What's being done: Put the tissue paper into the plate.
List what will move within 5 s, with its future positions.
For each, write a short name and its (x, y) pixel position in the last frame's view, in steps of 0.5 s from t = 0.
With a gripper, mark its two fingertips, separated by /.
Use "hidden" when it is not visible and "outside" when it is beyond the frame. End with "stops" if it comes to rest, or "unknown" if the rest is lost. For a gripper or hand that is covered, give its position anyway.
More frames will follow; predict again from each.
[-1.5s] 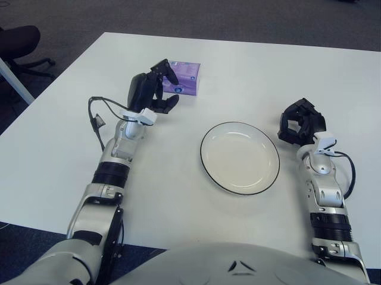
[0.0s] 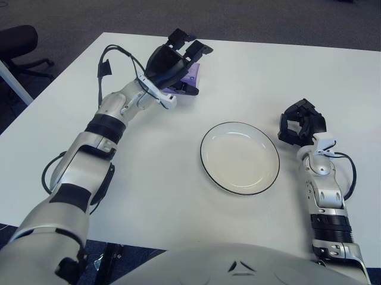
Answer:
purple tissue pack: (180, 78) (180, 78) (180, 78) (180, 78) (180, 78) (180, 78) (180, 79) (182, 81) (183, 84) (184, 93) (184, 100)
left gripper: (198, 92)/(213, 50) (196, 94)/(209, 53) (193, 96)/(205, 56) (192, 97)/(200, 58) (192, 93)/(196, 56) (192, 89)/(192, 55) (193, 89)/(191, 58) (193, 92)/(194, 67) (191, 94)/(196, 71) (183, 103)/(196, 81) (179, 112)/(196, 89)
right gripper: (282, 116)/(285, 113) (281, 116)/(284, 114) (280, 116)/(283, 114) (279, 116)/(282, 114) (278, 117)/(281, 115) (277, 117)/(280, 115) (276, 118)/(279, 116) (276, 120)/(278, 118) (276, 121)/(278, 119) stops

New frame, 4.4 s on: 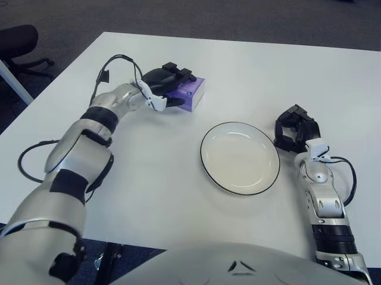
purple tissue pack: (184, 91) (184, 99) (185, 102) (185, 102) (185, 102) (185, 102) (186, 101) (188, 94) (187, 90) (182, 91) (182, 93)
white plate with dark rim: (240, 159) (241, 159) (241, 159) (241, 159) (241, 159) (241, 159) (241, 159) (240, 157) (234, 156) (229, 155) (228, 154)
left gripper: (185, 102)/(196, 80) (180, 110)/(195, 88) (180, 115)/(198, 90) (184, 113)/(201, 80) (187, 109)/(204, 66) (186, 113)/(203, 68) (184, 122)/(205, 85) (190, 115)/(207, 79) (193, 110)/(205, 77) (190, 108)/(200, 80) (189, 108)/(199, 81)
right gripper: (277, 122)/(278, 120) (278, 122)/(279, 121) (279, 123)/(280, 121) (279, 123)/(280, 121) (279, 123)/(280, 121) (279, 123)/(280, 121) (279, 123)/(280, 121) (278, 125)/(277, 122) (273, 129)/(273, 126) (269, 132)/(271, 130) (270, 134)/(272, 131)

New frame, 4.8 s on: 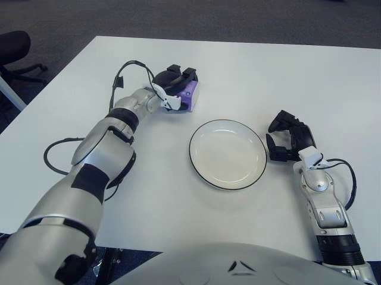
purple tissue pack: (180, 93) (185, 93) (190, 93) (198, 89) (210, 91) (221, 110) (220, 123) (218, 136) (217, 147) stops
white plate with dark rim: (228, 154) (229, 154) (230, 154) (230, 154) (226, 154) (223, 153) (220, 153) (218, 152) (215, 152) stops
left gripper: (188, 107)/(197, 81) (191, 108)/(202, 82) (194, 109)/(206, 82) (199, 107)/(214, 78) (207, 112)/(228, 81) (212, 132)/(241, 101) (209, 145)/(242, 115) (206, 157)/(242, 129) (204, 166)/(244, 139) (205, 167)/(252, 136) (205, 165)/(258, 129)
right gripper: (267, 134)/(269, 131) (274, 133)/(276, 130) (281, 132)/(283, 129) (299, 129)/(301, 126) (314, 126)/(315, 123) (315, 124)/(316, 121) (315, 122)/(317, 119) (316, 121)/(317, 118) (316, 119)/(318, 117) (316, 117)/(318, 117) (315, 116)/(317, 116)

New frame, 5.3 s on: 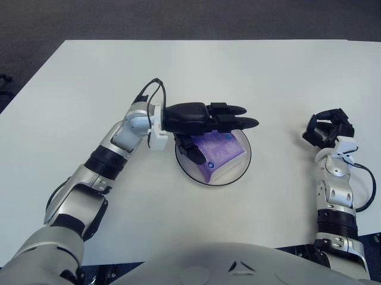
purple tissue pack: (214, 148) (214, 148) (212, 148) (207, 148) (203, 148) (200, 148) (199, 148) (197, 148) (198, 148) (197, 148) (194, 149)
white plate with dark rim: (213, 152) (213, 152) (211, 152) (207, 152) (203, 152) (201, 152) (199, 152) (198, 153) (199, 153) (197, 153) (195, 153)
left gripper: (205, 162)/(258, 123) (190, 140)/(234, 97) (180, 124)/(211, 82) (176, 117)/(192, 85) (172, 109)/(173, 87) (167, 110)/(166, 89) (162, 113)/(161, 92) (157, 112)/(156, 91) (146, 85)/(152, 84) (146, 86)/(149, 83) (145, 89)/(146, 84)
right gripper: (314, 116)/(316, 116) (313, 116)/(315, 117) (308, 116)/(310, 116) (298, 114)/(301, 115) (288, 113)/(291, 113) (283, 113)/(286, 112) (279, 112)/(282, 112) (274, 113)/(277, 112) (273, 113)/(276, 112) (270, 113)/(272, 111) (266, 108)/(267, 106)

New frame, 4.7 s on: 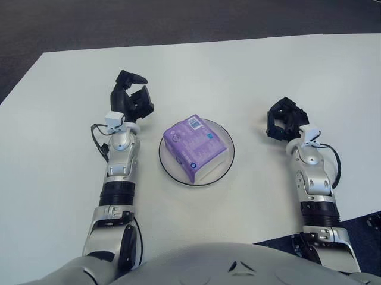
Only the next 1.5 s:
right gripper: (268, 112)/(271, 110) (264, 105)/(264, 103) (258, 97)/(258, 95) (253, 89)/(252, 87)

